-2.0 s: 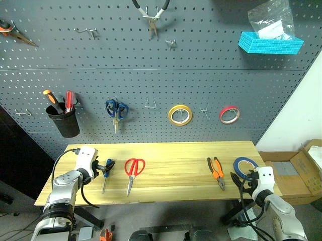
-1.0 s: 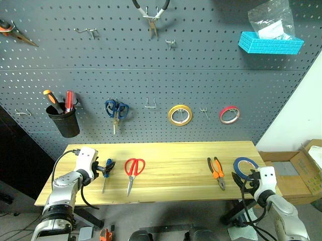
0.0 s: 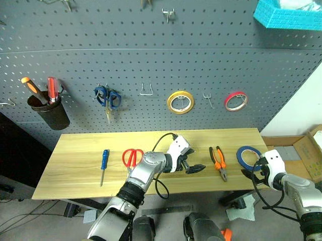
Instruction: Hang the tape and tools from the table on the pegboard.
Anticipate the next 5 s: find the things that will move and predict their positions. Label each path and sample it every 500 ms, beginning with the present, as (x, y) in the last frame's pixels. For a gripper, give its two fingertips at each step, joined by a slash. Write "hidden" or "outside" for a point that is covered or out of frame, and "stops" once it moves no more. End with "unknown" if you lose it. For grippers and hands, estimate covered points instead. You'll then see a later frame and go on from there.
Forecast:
blue tape roll: (250, 158) (253, 155) (253, 153) (253, 154) (252, 150) (234, 125) (219, 113) (209, 117) (210, 115) (204, 118) (203, 111)
orange and black pliers: (219, 163) (222, 159) (223, 158) (223, 158) (222, 160) (216, 165) stops
red-handled scissors: (131, 165) (132, 160) (132, 159) (132, 159) (131, 161) (130, 170) (130, 172) (130, 172) (131, 173) (132, 173) (131, 170)
blue screwdriver: (104, 166) (103, 161) (103, 160) (104, 159) (102, 163) (102, 170) hidden hidden hidden hidden (104, 171)
left gripper: (195, 151)/(206, 166) (207, 152)/(219, 169) (210, 150)/(222, 167) (208, 147)/(220, 164) (198, 140)/(209, 155) (173, 126)/(187, 138) (161, 118)/(177, 127) (162, 116)/(179, 126) (166, 116)/(182, 125) (168, 121)/(183, 131) (171, 148)/(184, 161)
right gripper: (241, 170)/(257, 155) (237, 161)/(253, 149) (238, 160)/(251, 150) (243, 161)/(251, 155) (242, 160)/(246, 157) (221, 138)/(225, 133) (208, 127)/(213, 122) (201, 132)/(205, 126) (204, 131)/(211, 123) (204, 143)/(217, 128) (206, 151)/(223, 150)

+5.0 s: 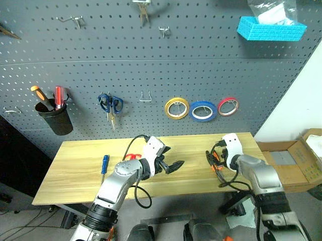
blue tape roll: (203, 111) (208, 105) (209, 103) (213, 103) (209, 106) (212, 113) (221, 115) (220, 116) (223, 116) (224, 115) (222, 113)
orange and black pliers: (216, 166) (221, 162) (220, 160) (222, 159) (207, 141) (178, 103) (165, 74) (163, 72) (166, 72) (164, 74) (165, 84)
red-handled scissors: (131, 170) (132, 163) (131, 161) (131, 161) (131, 164) (136, 167) (140, 166) (140, 166) (141, 165) stops
blue screwdriver: (104, 171) (104, 164) (102, 162) (103, 162) (103, 165) (108, 168) (114, 165) (114, 164) (115, 163) stops
left gripper: (171, 148)/(184, 161) (178, 156)/(193, 171) (177, 160)/(193, 176) (179, 157)/(194, 172) (164, 146)/(180, 157) (137, 129)/(157, 136) (123, 109)/(144, 114) (127, 104)/(148, 109) (126, 103)/(147, 108) (124, 108)/(145, 113) (121, 110)/(142, 115)
right gripper: (206, 151)/(223, 150) (212, 146)/(229, 153) (211, 144)/(226, 149) (218, 142)/(226, 144) (203, 141)/(212, 140) (170, 107)/(185, 107) (155, 78)/(173, 80) (154, 76)/(169, 78) (157, 76)/(172, 78) (156, 79)/(170, 80) (155, 92)/(171, 92)

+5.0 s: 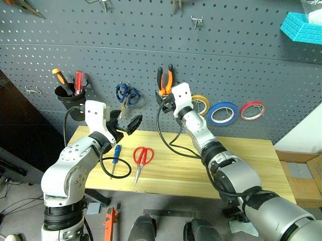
blue tape roll: (222, 113) (222, 112) (217, 107) (219, 104) stops
orange and black pliers: (165, 84) (164, 84) (156, 79) (154, 76) stops
red-handled scissors: (142, 163) (141, 163) (137, 161) (135, 160) (134, 158) (134, 157) (135, 155) (136, 154) stops
blue screwdriver: (116, 161) (115, 161) (109, 161) stops
left gripper: (121, 110)/(142, 115) (130, 125)/(151, 129) (121, 160)/(146, 163) (116, 169)/(140, 171) (121, 168)/(133, 170) (124, 165)/(133, 166) (126, 162)/(134, 161) (128, 159)/(135, 157) (122, 161)/(139, 163) (121, 161)/(142, 163) (124, 160)/(141, 161)
right gripper: (155, 92)/(171, 92) (171, 110)/(190, 98) (178, 163)/(189, 141) (180, 179)/(187, 154) (177, 179)/(184, 152) (177, 172)/(186, 147) (178, 165)/(187, 142) (178, 158)/(189, 136) (176, 170)/(184, 146) (173, 177)/(179, 153) (172, 175)/(178, 152)

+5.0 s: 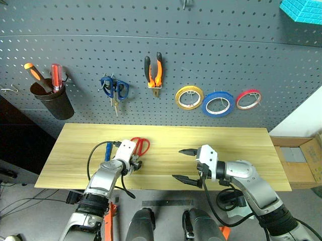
blue tape roll: (218, 104) (217, 103) (218, 102) (217, 103) (218, 106) (212, 114) (212, 118) stops
orange and black pliers: (154, 75) (153, 73) (153, 73) (153, 74) (155, 78) (156, 89) (158, 93) (158, 94) (157, 94) (157, 94) (156, 91)
red-handled scissors: (137, 153) (137, 153) (138, 152) (134, 151) (132, 147) (117, 135) (110, 110) (117, 116) (121, 118) (119, 112) (117, 109)
left gripper: (124, 160)/(141, 161) (128, 157)/(139, 158) (133, 157)/(136, 158) (130, 159)/(133, 159) (128, 156)/(131, 157) (116, 143)/(120, 143) (109, 118)/(113, 119) (116, 125)/(120, 126) (118, 129)/(126, 129) (109, 132)/(131, 132) (101, 159)/(125, 160)
right gripper: (172, 175)/(178, 152) (171, 173)/(178, 150) (171, 172)/(178, 148) (174, 168)/(180, 145) (175, 165)/(182, 142) (168, 145)/(181, 121) (160, 125)/(173, 99) (160, 118)/(174, 94) (159, 114)/(174, 90) (159, 120)/(173, 96) (161, 148)/(170, 122)

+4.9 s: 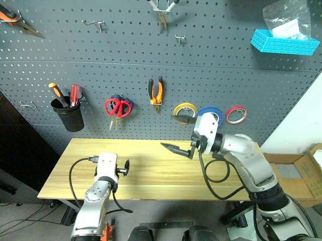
blue tape roll: (210, 118) (216, 110) (225, 102) (226, 100) (226, 100) (219, 108) (220, 114) (221, 116) (221, 116) (218, 118) (215, 120)
orange and black pliers: (156, 94) (156, 82) (159, 69) (158, 67) (158, 67) (158, 78) (163, 87) (165, 89) (165, 89) (163, 91) (161, 94)
red-handled scissors: (117, 111) (117, 101) (117, 91) (111, 89) (110, 89) (113, 97) (123, 103) (125, 104) (127, 105) (126, 106) (124, 108)
blue screwdriver: hidden (109, 162) (109, 155) (108, 154) (108, 152) (103, 132) (76, 93) (63, 74) (64, 77) hidden (69, 104)
left gripper: (104, 159)/(128, 160) (89, 160)/(113, 161) (93, 153)/(115, 155) (100, 147)/(117, 147) (106, 147)/(112, 148) (102, 127)/(107, 127) (74, 87)/(80, 87) (60, 66)/(67, 66) (60, 64)/(68, 64) (77, 79)/(96, 80) (116, 102)/(137, 103)
right gripper: (160, 143)/(171, 117) (162, 167)/(168, 141) (165, 174)/(171, 147) (169, 172)/(174, 145) (169, 166)/(175, 140) (164, 142)/(176, 118) (153, 118)/(169, 94) (152, 108)/(169, 86) (154, 104)/(171, 82) (167, 109)/(185, 91) (188, 117)/(209, 107)

